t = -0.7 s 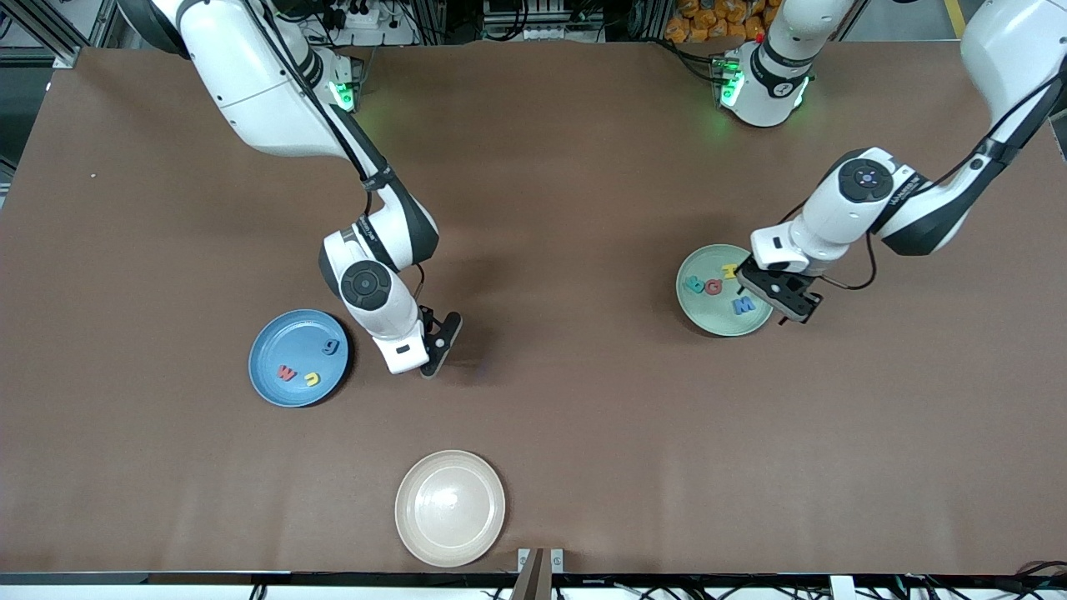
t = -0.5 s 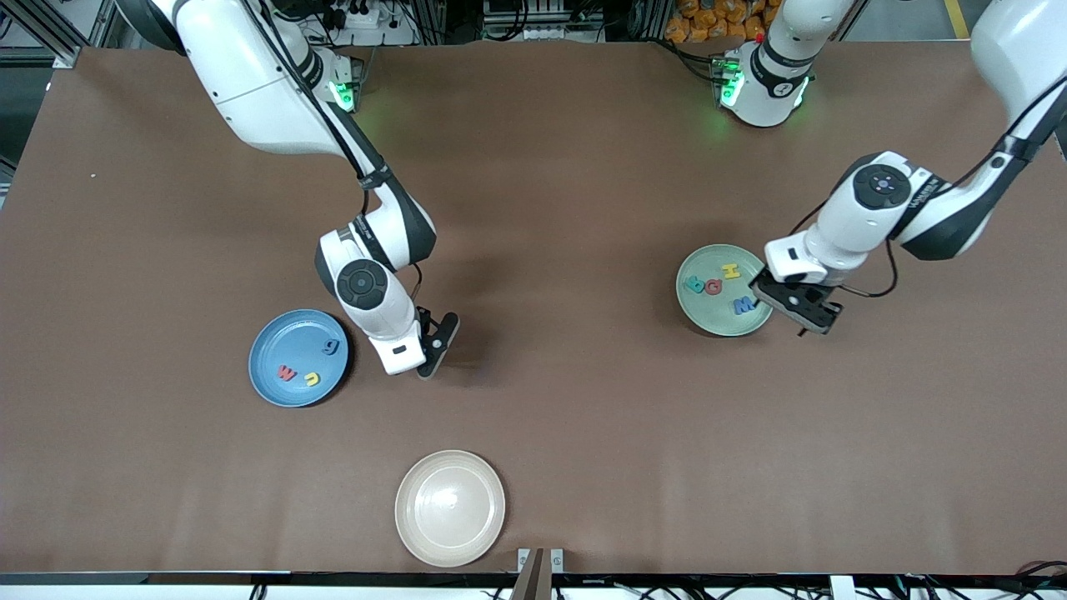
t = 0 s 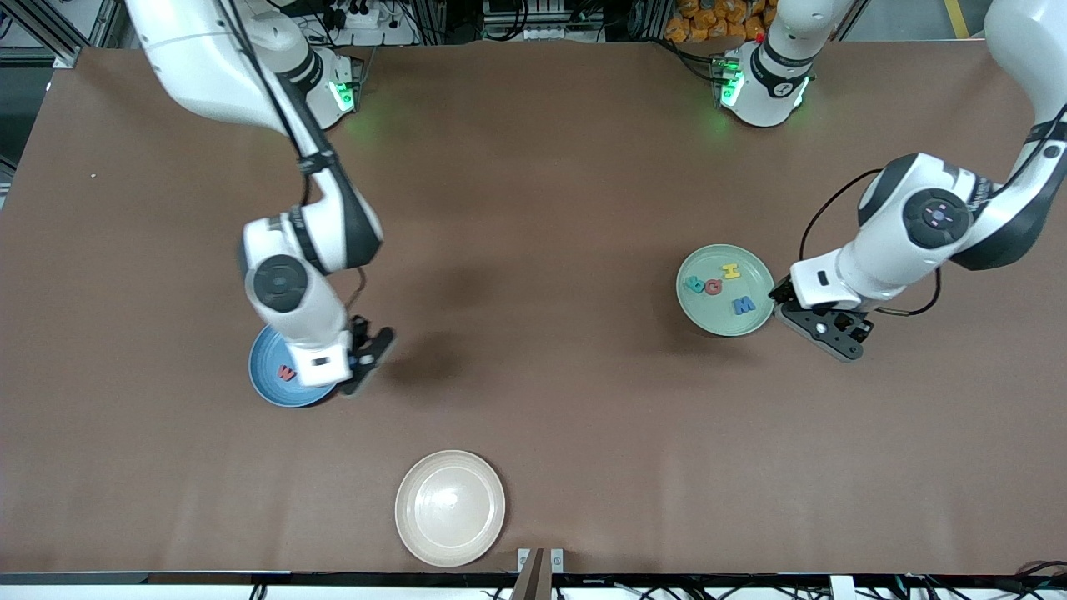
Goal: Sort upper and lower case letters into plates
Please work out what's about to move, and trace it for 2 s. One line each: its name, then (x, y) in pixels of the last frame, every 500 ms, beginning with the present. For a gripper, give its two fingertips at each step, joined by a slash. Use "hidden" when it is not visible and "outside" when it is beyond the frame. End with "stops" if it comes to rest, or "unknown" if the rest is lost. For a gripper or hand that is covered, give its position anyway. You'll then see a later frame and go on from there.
robot's left gripper: (778, 314)/(824, 343) (820, 299)/(871, 327) (878, 253)/(943, 270) (890, 237)/(961, 235) (881, 219)/(954, 219)
robot's right gripper: (347, 371)/(356, 359) (269, 378)/(283, 366) (221, 363)/(269, 341) (155, 318)/(215, 306) (49, 258)/(119, 251)

